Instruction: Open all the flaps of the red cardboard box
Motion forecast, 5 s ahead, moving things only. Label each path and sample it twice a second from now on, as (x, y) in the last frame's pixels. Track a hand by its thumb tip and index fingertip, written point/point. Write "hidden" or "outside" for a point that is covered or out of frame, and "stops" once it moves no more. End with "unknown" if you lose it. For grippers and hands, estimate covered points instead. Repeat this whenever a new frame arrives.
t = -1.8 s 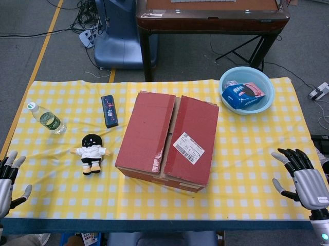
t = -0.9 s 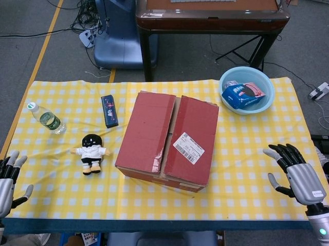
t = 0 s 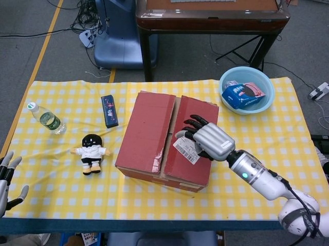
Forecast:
red cardboard box: (168, 140) (168, 140) (169, 140) (171, 140) (170, 140) (170, 140) (175, 140) (186, 141) (182, 143) stops
left robot hand: (27, 186)/(21, 157) (25, 187)/(19, 158) (26, 186)/(20, 157) (28, 185)/(22, 156) (28, 184)/(22, 155) (29, 183)/(23, 154) (31, 182)/(25, 153) (34, 182)/(29, 153) (40, 176)/(39, 150) (78, 170)/(87, 147) (124, 178)/(139, 160)
right robot hand: (197, 143)/(176, 136) (173, 145)/(156, 139) (176, 145)/(161, 140) (180, 145)/(167, 140) (185, 140)/(168, 133) (202, 134)/(183, 124) (227, 131)/(207, 120) (255, 135)/(237, 123) (264, 141)/(245, 129) (266, 145)/(246, 134) (266, 147)/(246, 136)

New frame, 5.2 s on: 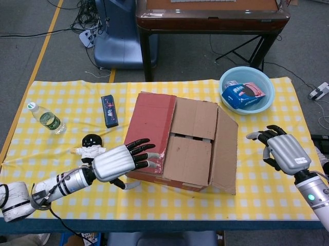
red cardboard box: (179, 143) (179, 143) (179, 143) (179, 143) (179, 142) (179, 142) (177, 140) (174, 138) (170, 137) (173, 142) (171, 142)
left robot hand: (140, 182)/(156, 166) (162, 180)/(176, 165) (168, 177)/(175, 162) (169, 177)/(174, 162) (162, 168)/(167, 153) (151, 158)/(154, 142) (138, 149)/(141, 132) (128, 144)/(130, 127) (117, 139)/(118, 122) (109, 136)/(108, 120) (92, 130)/(89, 114)
right robot hand: (267, 147)/(247, 136) (266, 147)/(246, 136) (266, 147)/(247, 136) (269, 147)/(249, 137) (270, 145)/(250, 134) (271, 140)/(250, 128) (271, 137)/(250, 125) (271, 136)/(251, 125) (273, 136)/(252, 125) (270, 136)/(249, 125) (250, 140)/(237, 129)

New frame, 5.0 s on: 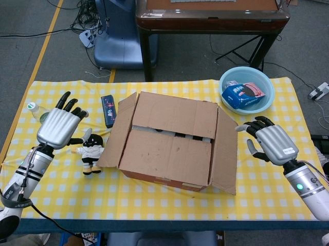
red cardboard box: (171, 142) (171, 142) (171, 142) (171, 142) (171, 142) (171, 142) (171, 139) (172, 132) (172, 136) (171, 141) (171, 142)
left robot hand: (91, 129)/(87, 114) (69, 137)/(62, 115) (54, 151)/(45, 129) (52, 161)/(44, 138) (51, 163)/(43, 140) (51, 165)/(43, 142) (51, 167)/(44, 144) (50, 169)/(42, 146) (48, 170)/(40, 147) (51, 171)/(42, 148) (51, 172)/(43, 150)
right robot hand: (249, 140)/(236, 129) (231, 144)/(218, 116) (217, 141)/(206, 113) (204, 139)/(193, 114) (201, 136)/(190, 108) (206, 120)/(197, 89) (212, 99)/(205, 68) (214, 85)/(211, 55) (216, 86)/(212, 57) (216, 111)/(205, 91) (213, 136)/(198, 128)

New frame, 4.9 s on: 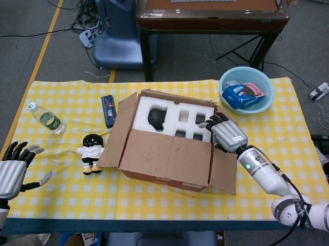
red cardboard box: (171, 142) (171, 142) (171, 142) (171, 142) (172, 143) (172, 144) (172, 144) (172, 146) (170, 151) (170, 157) (170, 158)
left robot hand: (51, 172)/(44, 149) (48, 173)/(41, 151) (50, 172)/(43, 151) (52, 172)/(45, 150) (55, 172)/(49, 150) (57, 172)/(51, 150) (57, 173)/(50, 150) (56, 173)/(49, 151) (54, 173)/(46, 151) (49, 173)/(42, 152) (38, 177)/(33, 153)
right robot hand: (214, 135)/(199, 126) (207, 143)/(193, 137) (208, 144)/(195, 139) (210, 144)/(197, 140) (216, 144)/(198, 141) (222, 146)/(199, 144) (223, 155)/(196, 154) (218, 170)/(190, 175) (215, 175)/(188, 182) (222, 167)/(200, 166) (246, 163)/(233, 152)

